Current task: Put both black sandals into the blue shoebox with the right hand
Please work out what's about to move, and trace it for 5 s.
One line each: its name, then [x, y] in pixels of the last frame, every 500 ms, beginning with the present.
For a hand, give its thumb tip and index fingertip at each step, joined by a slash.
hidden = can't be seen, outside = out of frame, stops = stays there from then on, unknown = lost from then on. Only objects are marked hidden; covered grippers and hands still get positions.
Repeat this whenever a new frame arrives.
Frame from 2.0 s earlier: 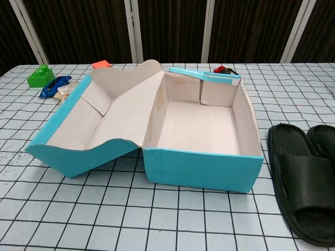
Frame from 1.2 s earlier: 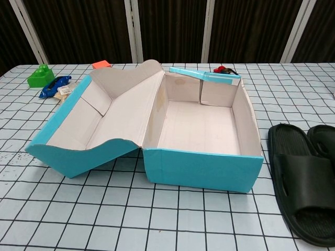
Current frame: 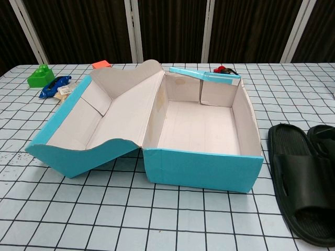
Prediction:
black sandal: [306, 183] [306, 183] [306, 182] [307, 178] [308, 163] [303, 120] [269, 84] [230, 85] [192, 84] [205, 91] [206, 103]
right robot hand: [334, 215]/[315, 134] [326, 212]/[303, 138] [321, 210]/[303, 153] [321, 206]/[308, 151] [326, 191]/[314, 134] [323, 146]/[314, 84] [287, 106]/[280, 41] [242, 103]/[237, 45] [198, 95]/[208, 44] [211, 99]/[222, 55] [213, 112]/[222, 70]

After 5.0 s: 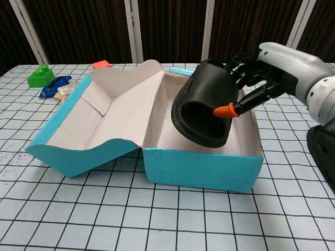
black sandal: [206, 103] [197, 102] [187, 106] [175, 109] [169, 111] [176, 113] [186, 117] [185, 131] [181, 134] [187, 131] [188, 134]
blue shoebox: [152, 127] [152, 127] [152, 127] [151, 127] [151, 127] [154, 127] [163, 128] [158, 134] [154, 137] [159, 133] [159, 133]
right robot hand: [213, 112]/[222, 70] [203, 111]/[215, 71] [192, 115]/[205, 76] [180, 119]/[196, 81] [173, 124]/[191, 87] [182, 132]/[198, 92] [194, 141]/[205, 98] [193, 155]/[201, 109] [189, 157]/[197, 112] [193, 147]/[192, 101] [200, 152]/[193, 104]

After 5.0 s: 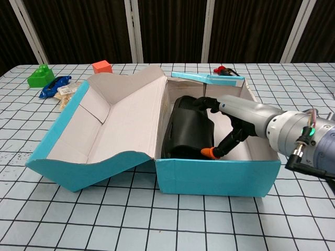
right robot hand: [200, 152]/[193, 104] [200, 154]/[191, 94] [232, 106]/[220, 37] [334, 97]/[311, 26] outside outside outside outside [334, 175]/[327, 123] [334, 173]/[320, 124] [334, 168]/[316, 120]

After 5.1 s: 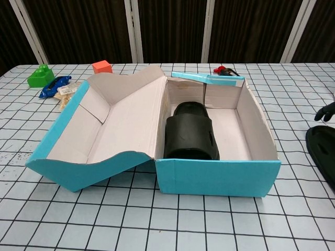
black sandal: [328, 159] [328, 160] [329, 160] [330, 157] [331, 156] [332, 143] [330, 111] [301, 68] [269, 58] [246, 72] [240, 96]
right robot hand: [334, 167]/[315, 120] [334, 167]/[319, 129] [334, 167]/[324, 132] [334, 165]/[328, 130] [334, 165]/[331, 129] [334, 145]/[333, 114] outside [303, 26]/[285, 0] [288, 38]/[273, 8] [264, 58]/[251, 22] [257, 86]/[243, 49]

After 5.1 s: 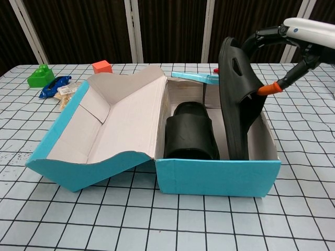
black sandal: [191, 137] [191, 137] [191, 139] [191, 142] [191, 147] [194, 153] [197, 156] [198, 157] [199, 158] [205, 156] [207, 155]
black sandal: [239, 101] [235, 111] [230, 118] [225, 125] [227, 134] [236, 140] [244, 145] [244, 145] [241, 145] [245, 144] [246, 143]
blue shoebox: [159, 133] [160, 134] [161, 135] [162, 138] [164, 141] [165, 147] [165, 151] [165, 153] [164, 154] [174, 152] [177, 151]
right robot hand: [257, 93]/[242, 55] [252, 103]/[235, 66] [245, 110]/[227, 74] [238, 116]/[220, 81] [239, 125]/[220, 90] [247, 132]/[225, 96] [255, 136]/[227, 100] [254, 135]/[227, 101] [249, 134]/[227, 101] [266, 129]/[230, 90] [282, 108]/[254, 75]

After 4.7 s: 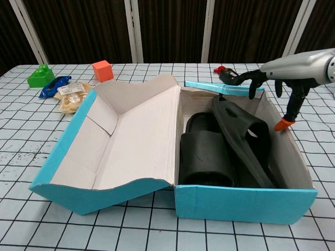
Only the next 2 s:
right robot hand: [275, 129]/[230, 83] [286, 94]/[271, 71] outside outside outside

